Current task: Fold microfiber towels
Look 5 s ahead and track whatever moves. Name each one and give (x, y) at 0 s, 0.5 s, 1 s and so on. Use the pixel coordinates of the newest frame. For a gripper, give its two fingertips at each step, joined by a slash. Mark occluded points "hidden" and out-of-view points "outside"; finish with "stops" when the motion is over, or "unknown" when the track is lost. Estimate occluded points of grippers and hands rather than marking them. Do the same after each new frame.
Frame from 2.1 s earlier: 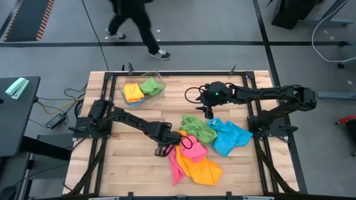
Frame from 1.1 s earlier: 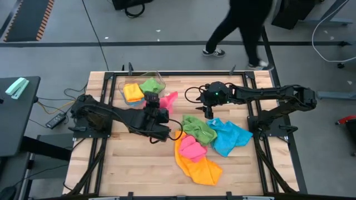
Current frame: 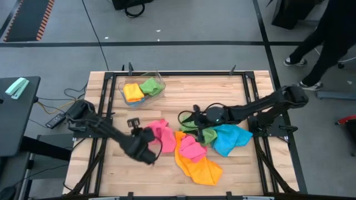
pink microfiber towel: (162, 135) (160, 135) (160, 135) (160, 135) (160, 135) (160, 135) (160, 136) (160, 136) (161, 146) (163, 152) (170, 157)
robot's left gripper: (141, 129)/(142, 130) (141, 139)/(141, 140) (141, 136)/(141, 136) (142, 135)/(143, 136) (143, 135)/(144, 136) (144, 136)/(144, 137) (144, 136)/(144, 137) (144, 138)/(144, 138) (144, 139)/(144, 140) (143, 144)/(144, 145) (153, 140)/(156, 149)
robot's right gripper: (183, 132)/(182, 122) (168, 138)/(168, 128) (163, 148)/(161, 139) (165, 154)/(164, 145) (161, 157)/(160, 147) (165, 155)/(164, 146) (165, 152)/(165, 152) (166, 157)/(166, 156) (170, 151)/(170, 150) (183, 152)/(183, 151) (184, 154)/(184, 153)

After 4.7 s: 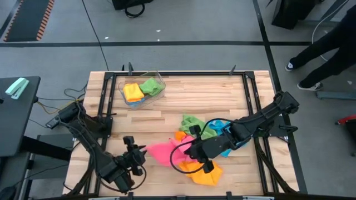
pink microfiber towel: (165, 153) (172, 159) (173, 159) (173, 159) (173, 159) (173, 159) (166, 159) (157, 160) (151, 175) (161, 154) (163, 146)
robot's left gripper: (146, 146)/(147, 150) (160, 138)/(163, 147) (167, 139)/(168, 146) (166, 141)/(167, 147) (167, 140)/(167, 145) (165, 143)/(165, 143) (153, 148)/(153, 148) (136, 156)/(136, 156) (126, 170)/(126, 171) (131, 150)/(131, 150) (133, 135)/(133, 135)
robot's right gripper: (185, 153)/(185, 153) (184, 155)/(184, 154) (185, 156)/(185, 156) (185, 156)/(185, 155) (185, 156)/(185, 155) (185, 156)/(185, 155) (185, 158)/(185, 157) (186, 162)/(186, 161) (186, 165)/(185, 165) (176, 134)/(176, 133) (174, 119)/(174, 118)

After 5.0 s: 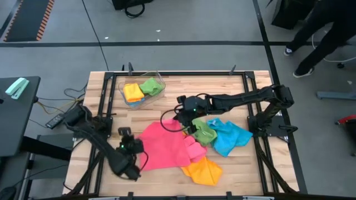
pink microfiber towel: (163, 146) (164, 148) (164, 149) (165, 151) (165, 151) (164, 152) (164, 153) (164, 153) (164, 153) (162, 154) (159, 156)
robot's left gripper: (133, 135)/(133, 135) (132, 125)/(132, 125) (136, 141)/(136, 141) (137, 151)/(137, 152) (137, 156)/(137, 156) (138, 160)/(138, 161) (137, 162)/(137, 165) (139, 161)/(138, 168) (141, 159)/(140, 164) (141, 161)/(141, 161) (134, 161)/(134, 161)
robot's right gripper: (174, 119)/(174, 118) (175, 119)/(175, 118) (181, 137)/(181, 137) (187, 153)/(187, 152) (186, 161)/(186, 161) (187, 164)/(187, 163) (190, 167)/(187, 161) (190, 167)/(187, 160) (188, 164)/(186, 158) (187, 165)/(184, 158) (183, 167)/(180, 160)

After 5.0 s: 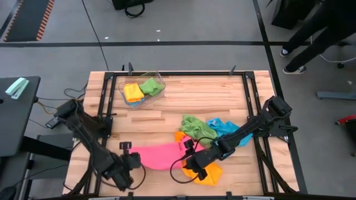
pink microfiber towel: (159, 156) (156, 154) (154, 153) (154, 150) (155, 147) (157, 146) (158, 150) (159, 154) (159, 157) stops
robot's left gripper: (134, 161)/(134, 161) (140, 149)/(140, 149) (145, 143)/(145, 143) (146, 142)/(146, 143) (151, 131)/(150, 132) (157, 144)/(157, 144) (157, 157)/(157, 157) (165, 168)/(164, 168) (164, 174)/(160, 177) (152, 157)/(149, 161) (153, 159)/(150, 162)
robot's right gripper: (183, 167)/(180, 160) (179, 163)/(176, 156) (173, 159)/(171, 152) (175, 155)/(173, 147) (179, 147)/(177, 140) (175, 148)/(172, 141) (176, 154)/(173, 146) stops

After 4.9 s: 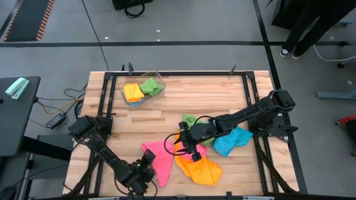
pink microfiber towel: (160, 159) (160, 159) (160, 159) (161, 158) (163, 159) (165, 161) (166, 163) (166, 163) (166, 162) (167, 162) (168, 164)
robot's left gripper: (153, 158)/(150, 162) (153, 160)/(152, 163) (160, 163)/(160, 163) (175, 164)/(175, 164) (182, 168)/(182, 169) (170, 161)/(166, 166) (148, 150)/(146, 155) (146, 143)/(143, 149) (149, 141)/(148, 144) (154, 141)/(153, 141) (157, 154)/(156, 153)

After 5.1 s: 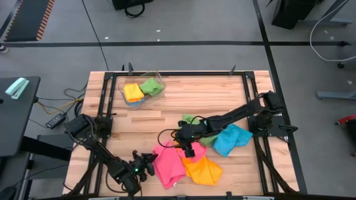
robot's left gripper: (158, 155)/(157, 154) (160, 159)/(159, 159) (159, 162)/(159, 162) (159, 165)/(157, 167) (157, 168)/(154, 171) (158, 169)/(156, 172) (156, 171)/(155, 174) (157, 170)/(156, 172) (157, 170)/(156, 172) (151, 173)/(151, 174) (151, 165)/(151, 166)
robot's right gripper: (175, 147)/(174, 140) (167, 141)/(166, 134) (168, 154)/(166, 149) (174, 167)/(170, 161) (179, 168)/(175, 162) (171, 165)/(167, 157) (168, 162)/(166, 155) (169, 169)/(166, 161) (168, 165)/(167, 163) (162, 156)/(162, 155) (158, 132)/(158, 131)

